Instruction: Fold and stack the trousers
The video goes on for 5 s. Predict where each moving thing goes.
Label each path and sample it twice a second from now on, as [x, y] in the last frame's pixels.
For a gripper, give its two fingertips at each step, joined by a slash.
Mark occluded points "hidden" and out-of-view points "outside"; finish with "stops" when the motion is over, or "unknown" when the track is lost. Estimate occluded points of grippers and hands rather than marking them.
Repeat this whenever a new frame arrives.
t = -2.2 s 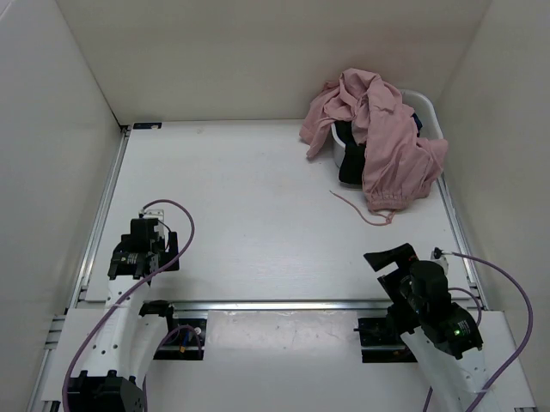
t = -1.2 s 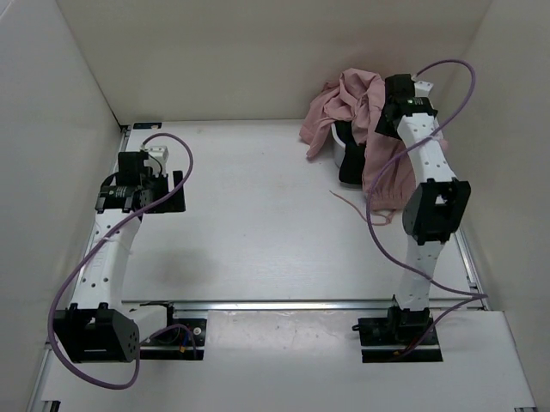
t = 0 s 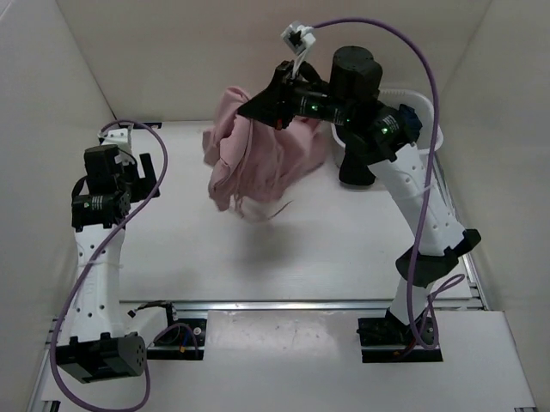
pink trousers: [262, 153] [236, 219] [235, 220] [237, 217] [240, 210] [250, 179] [259, 220] [262, 224] [266, 219] [260, 188] [257, 198]
robot's left gripper: [119, 189]/[152, 184] [125, 201]/[157, 196] [150, 260]/[179, 257] [151, 256]/[178, 254] [161, 226]/[161, 226] [111, 163]/[111, 163] [133, 214]/[151, 210] [134, 284]/[162, 277] [171, 286]/[172, 286] [81, 186]/[82, 186] [87, 220]/[87, 220]
robot's right gripper: [239, 107]/[239, 107] [293, 164]/[318, 167] [280, 250]/[308, 243] [274, 247]/[300, 244] [311, 208]/[311, 208] [358, 159]/[358, 159] [388, 190]/[388, 190] [389, 204]/[389, 204] [392, 208]/[392, 208] [397, 152]/[397, 152] [395, 200]/[395, 200]

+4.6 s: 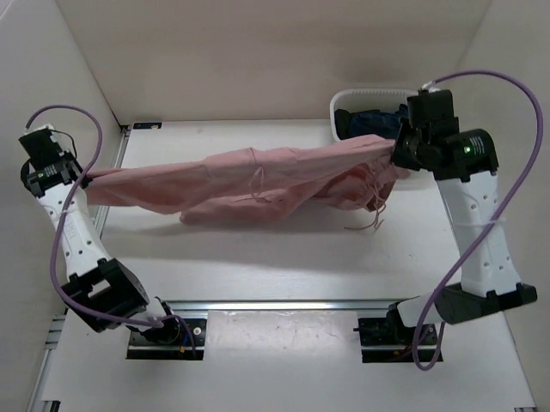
pink trousers: [258, 179] [257, 202] [256, 221] [256, 219] [258, 221] [259, 221] [261, 223] [262, 232] [262, 240] stops
robot's left gripper: [77, 185]/[77, 185] [86, 221]/[86, 221] [91, 232]/[91, 232] [87, 196]/[111, 187] [104, 234]/[126, 223] [118, 240]/[129, 233] [96, 213]/[96, 213] [78, 229]/[78, 229] [102, 274]/[103, 273] [93, 296]/[109, 282] [112, 234]/[135, 225]
robot's right gripper: [398, 158]/[398, 158] [395, 202]/[395, 202] [397, 221]/[397, 221] [391, 204]/[391, 204] [397, 203]/[397, 203] [398, 205]/[398, 205] [414, 202]/[414, 202] [418, 226]/[418, 226] [420, 242]/[421, 242] [419, 217]/[440, 229] [392, 234]/[410, 243]

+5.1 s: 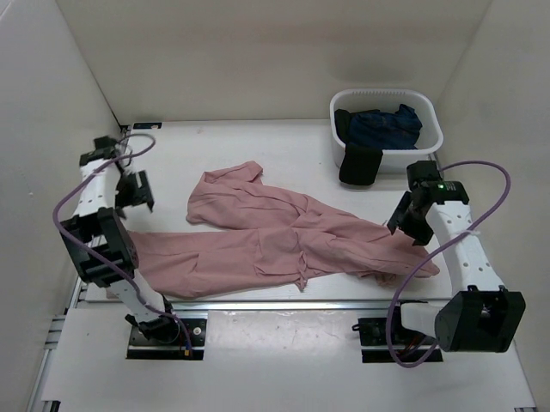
pink trousers: [264, 243] [261, 243] [258, 238] [262, 243] [267, 251] [267, 251] [268, 251] [276, 233] [246, 233] [246, 233] [257, 230]
robot's left gripper: [128, 217]/[152, 209] [203, 199]/[224, 200] [199, 205]/[199, 205] [158, 251]/[182, 251] [151, 202]/[180, 201] [151, 201]/[177, 198] [174, 196]/[181, 195] [135, 167]/[135, 167] [130, 215]/[144, 212] [122, 189]/[147, 182] [147, 215]/[165, 210]
robot's right gripper: [395, 233]/[414, 242] [399, 238]/[421, 259] [394, 250]/[394, 250] [379, 263]/[401, 286] [394, 224]/[416, 248] [372, 229]/[391, 248] [384, 241]/[384, 241] [422, 196]/[424, 197] [423, 214]/[424, 215] [420, 218]/[422, 220] [420, 222]/[422, 223]

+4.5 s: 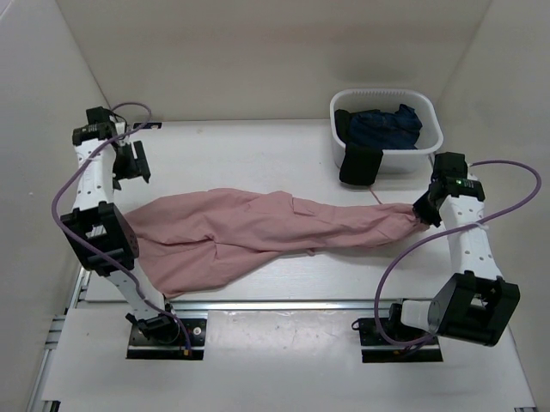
pink trousers: [246, 233] [256, 230] [266, 227] [272, 225] [272, 224] [272, 222] [270, 224] [267, 223] [267, 219] [268, 213] [270, 214]
robot's left gripper: [122, 189]/[147, 182] [147, 215]/[165, 210] [144, 186]/[144, 186] [125, 146]/[125, 146] [124, 179]/[150, 175] [137, 256]/[163, 252] [143, 251]/[143, 251] [104, 225]/[128, 219] [114, 227]/[138, 220] [139, 239]/[139, 239] [104, 191]/[104, 191]
robot's right gripper: [420, 218]/[422, 220] [420, 222]/[422, 223] [439, 214]/[440, 215] [438, 211]/[439, 213] [422, 181]/[445, 203] [411, 251]/[428, 273] [412, 261]/[412, 261] [411, 251]/[412, 254] [409, 246]/[413, 259] [410, 253]/[410, 253] [423, 228]/[423, 228]

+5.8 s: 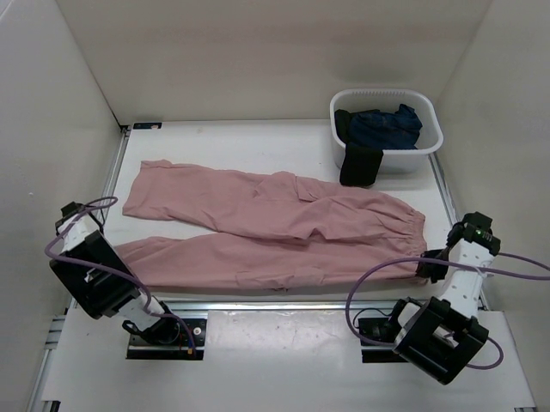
pink trousers: [275, 233] [272, 240] [272, 240] [272, 240] [272, 240] [272, 240] [271, 240] [267, 237] [272, 259] [270, 246] [268, 266]
robot's left gripper: [105, 284]/[105, 284] [79, 257]/[104, 243] [110, 171]/[135, 164] [122, 207]/[146, 202] [126, 153]/[150, 147] [147, 162]/[168, 157] [156, 165]/[156, 165] [104, 160]/[104, 160] [106, 265]/[106, 265] [73, 195]/[73, 195] [88, 275]/[88, 275]
robot's right gripper: [419, 275]/[419, 275] [433, 232]/[444, 258] [413, 194]/[426, 215] [398, 201]/[408, 220] [405, 215]/[405, 215] [412, 217]/[412, 217] [419, 205]/[419, 205] [425, 211]/[425, 211] [424, 252]/[424, 252] [431, 206]/[431, 206] [429, 264]/[429, 264]

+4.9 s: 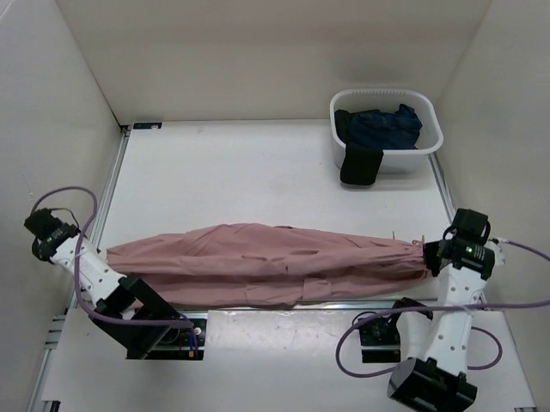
pink trousers: [268, 265] [268, 270] [270, 270] [271, 268] [271, 259] [271, 249] [271, 244] [270, 244] [265, 246] [242, 244] [235, 249]
robot's left gripper: [88, 267]/[88, 267] [89, 284]/[89, 284] [73, 258]/[93, 237] [136, 274]/[154, 266] [138, 245]/[154, 240] [135, 242]/[154, 236] [137, 250]/[157, 245] [138, 254]/[158, 249] [155, 249]/[174, 247] [160, 251]/[180, 250] [160, 252]/[180, 251]
robot's right gripper: [428, 259]/[428, 259] [428, 275]/[429, 279] [431, 210]/[444, 232] [369, 263]/[369, 263] [369, 239]/[369, 239] [381, 214]/[400, 239] [391, 247]/[397, 276] [403, 244]/[404, 253] [415, 206]/[415, 206] [270, 212]/[270, 212] [231, 233]/[250, 224]

